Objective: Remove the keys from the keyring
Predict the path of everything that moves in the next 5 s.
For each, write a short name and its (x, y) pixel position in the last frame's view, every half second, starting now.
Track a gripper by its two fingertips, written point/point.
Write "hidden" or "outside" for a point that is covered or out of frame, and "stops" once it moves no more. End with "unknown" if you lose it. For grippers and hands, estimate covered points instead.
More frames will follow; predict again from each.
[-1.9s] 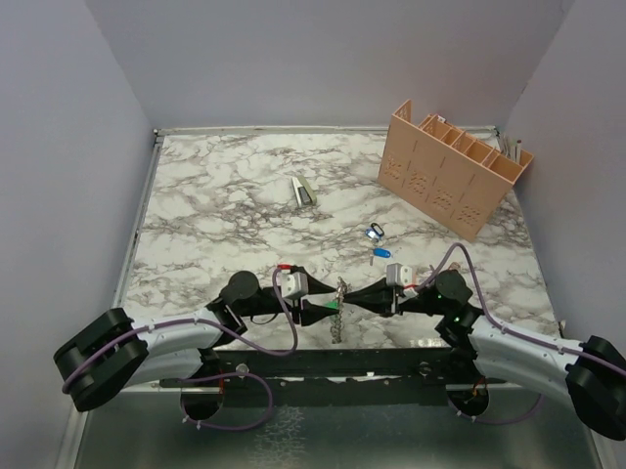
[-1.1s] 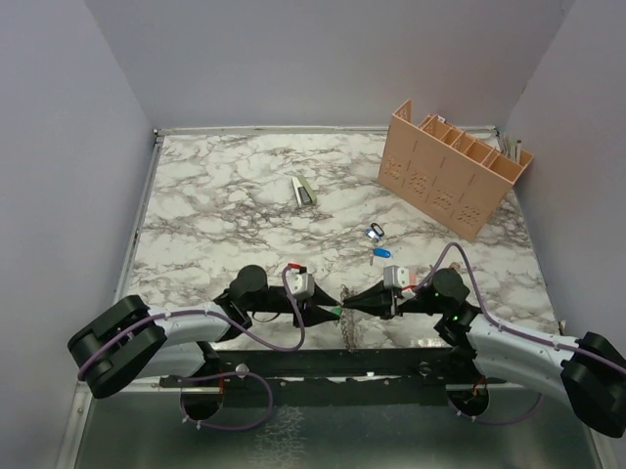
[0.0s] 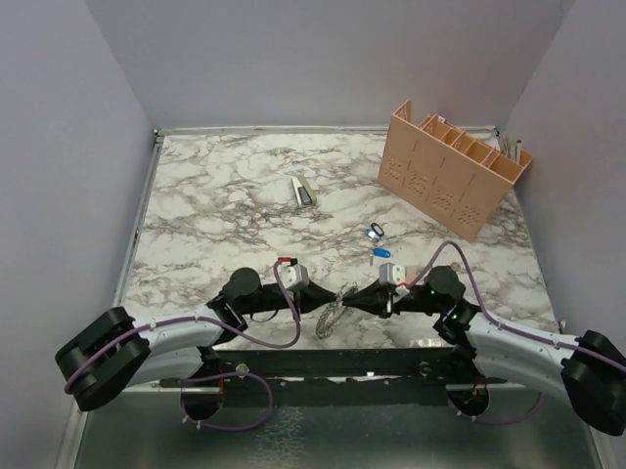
large metal keyring with keys: (335, 312) (334, 312) (334, 315) (335, 318) (335, 317) (334, 319) (333, 318) (337, 317) (341, 315) (357, 308) (373, 301)
robot's left gripper: (337, 297)/(337, 297) (337, 299)/(337, 299) (338, 300)/(338, 300) (339, 301)/(339, 301) (339, 301)/(339, 301) (338, 299)/(338, 299) (337, 299)/(337, 299) (341, 293)/(341, 293) (335, 280)/(340, 292) (315, 258)/(323, 266) (329, 263)/(336, 273)
robot's right gripper: (343, 299)/(343, 299) (342, 301)/(344, 290) (341, 292)/(346, 282) (337, 295)/(343, 287) (340, 298)/(342, 295) (345, 298)/(345, 298) (346, 301)/(346, 301) (344, 301)/(344, 300) (352, 305)/(352, 305) (351, 279)/(351, 279) (363, 277)/(363, 276)

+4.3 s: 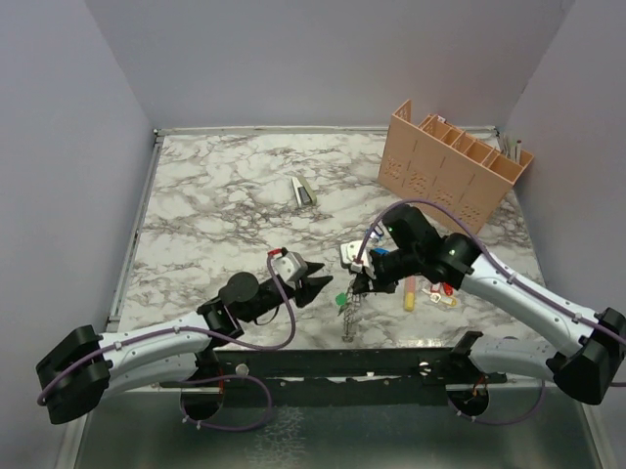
large metal keyring with keys: (350, 311) (366, 304) (370, 290) (379, 308) (374, 307) (376, 309) stops
robot's left gripper: (325, 265)/(333, 275) (320, 255)/(328, 265) (342, 276)/(347, 286) (358, 285)/(361, 301) (359, 284)/(362, 301) (367, 292)/(368, 296) (361, 294)/(361, 294) (348, 269)/(354, 284) (352, 279)/(358, 292) (362, 288)/(366, 302) (364, 290)/(370, 305)
robot's right gripper: (352, 291)/(352, 290) (358, 277)/(358, 276) (368, 279)/(368, 279) (369, 284)/(369, 283) (369, 287)/(368, 287) (368, 289)/(368, 288) stops

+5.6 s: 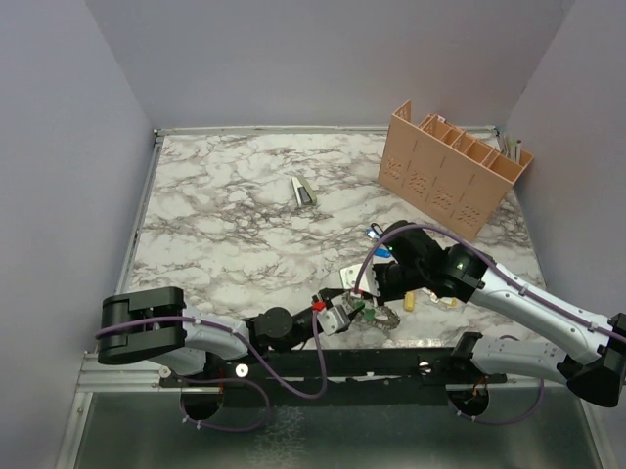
large metal keyring with keys: (378, 313) (373, 315) (369, 304) (360, 292) (358, 288) (360, 288) (361, 287) (363, 289) (364, 291) (365, 290) (353, 275)
key with green tag: (368, 314) (362, 311) (356, 310) (349, 271) (335, 257) (328, 258) (326, 258) (325, 258) (326, 259) (326, 260) (317, 259)
robot's left gripper: (356, 287)/(364, 303) (361, 292)/(368, 306) (360, 293)/(360, 294) (352, 291)/(354, 293) (338, 274)/(348, 285) (308, 256)/(324, 263) (312, 268)/(326, 274) (323, 272)/(335, 277) (330, 277)/(336, 279) (332, 283)/(336, 285) (337, 297)/(343, 301)
robot's right gripper: (364, 293)/(364, 292) (363, 293)/(363, 292) (361, 292)/(361, 291) (361, 292)/(361, 291) (358, 289)/(364, 270) (344, 268)/(360, 258) (333, 264)/(341, 261) (330, 266)/(336, 264) (332, 269)/(341, 266) (327, 274)/(335, 273) (321, 260)/(324, 259)

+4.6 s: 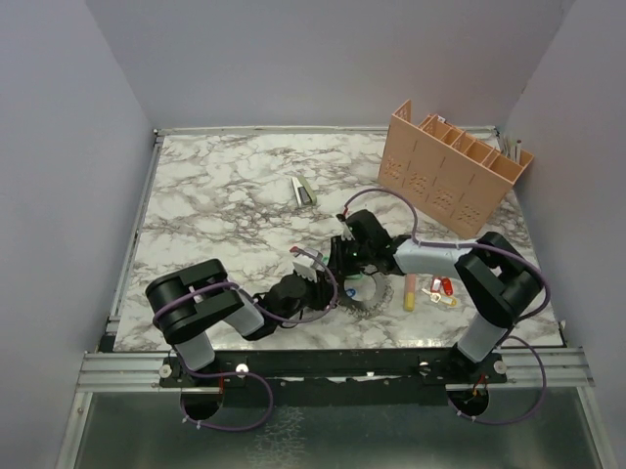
large metal keyring with keys: (365, 290) (350, 271) (349, 266) (350, 266) (349, 266) (347, 263) (345, 257) (346, 251) stops
key with green tag: (326, 260) (315, 259) (313, 259) (315, 259) (318, 263) (319, 273) (322, 280) (323, 275) (322, 272) (321, 275) (324, 290)
robot's left gripper: (333, 286)/(338, 287) (333, 295)/(341, 301) (296, 262)/(311, 266) (287, 258)/(302, 259) (290, 259)/(304, 261) (296, 263)/(310, 265) (300, 260)/(314, 266) (308, 261)/(320, 265) (312, 263)/(322, 269) (321, 264)/(328, 274) (333, 278)/(333, 278)
robot's right gripper: (325, 274)/(331, 273) (319, 253)/(326, 250) (327, 272)/(341, 263) (317, 277)/(336, 265) (334, 282)/(339, 277) (335, 282)/(340, 277) (338, 273)/(343, 268) (338, 270)/(343, 265) (339, 268)/(343, 263) (338, 270)/(341, 265) (340, 274)/(343, 268)

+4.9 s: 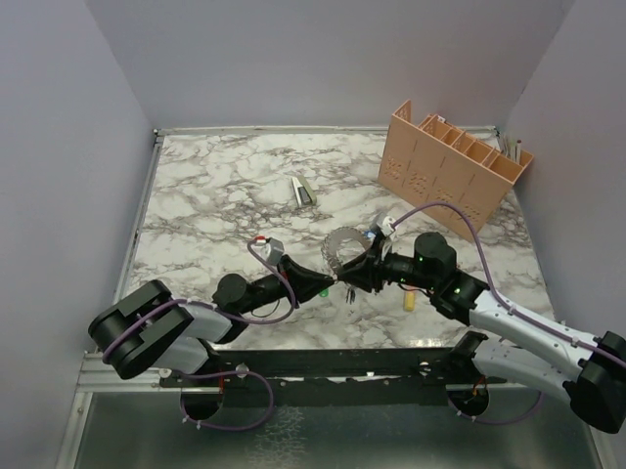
key with green tag: (324, 292) (323, 283) hidden hidden hidden hidden (335, 282) (335, 285) (332, 290) (331, 294) hidden
robot's left gripper: (333, 277)/(333, 278) (332, 269)/(332, 269) (332, 263)/(332, 263) (333, 258)/(333, 258) (324, 262)/(324, 263) (326, 256)/(326, 257) (292, 246)/(305, 257) (307, 267)/(319, 279) (319, 276)/(331, 294) (328, 279)/(338, 297) (332, 284)/(333, 285)
robot's right gripper: (339, 274)/(342, 268) (342, 270)/(345, 263) (341, 264)/(345, 258) (336, 263)/(340, 257) (332, 264)/(335, 258) (331, 265)/(335, 259) (340, 280)/(343, 274) (341, 282)/(344, 276) (341, 286)/(343, 279) stops

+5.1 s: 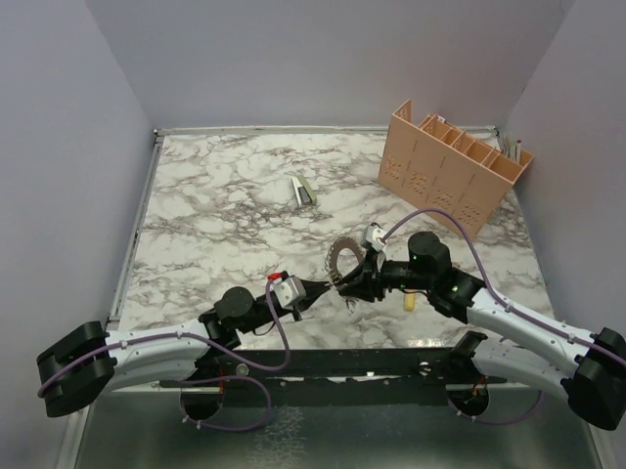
large metal keyring with keys: (345, 260) (344, 260) (345, 260) (345, 261) (342, 268) (338, 278) (335, 284) (331, 286) (331, 291) (332, 286) (331, 281)
robot's left gripper: (331, 285)/(331, 285) (330, 288)/(330, 288) (328, 280)/(328, 280) (327, 279)/(327, 279) (326, 275)/(326, 275) (327, 273)/(327, 273) (327, 273)/(327, 273) (329, 273)/(329, 273) (330, 273)/(330, 273) (329, 272)/(329, 272) (328, 268)/(328, 268)
robot's right gripper: (340, 288)/(342, 281) (340, 287)/(342, 280) (338, 283)/(340, 276) (338, 285)/(341, 274) (341, 289)/(350, 266) (340, 297)/(350, 267) (342, 292)/(351, 267) (349, 292)/(357, 273) (336, 303)/(343, 285) (340, 288)/(357, 265) (338, 300)/(355, 275)

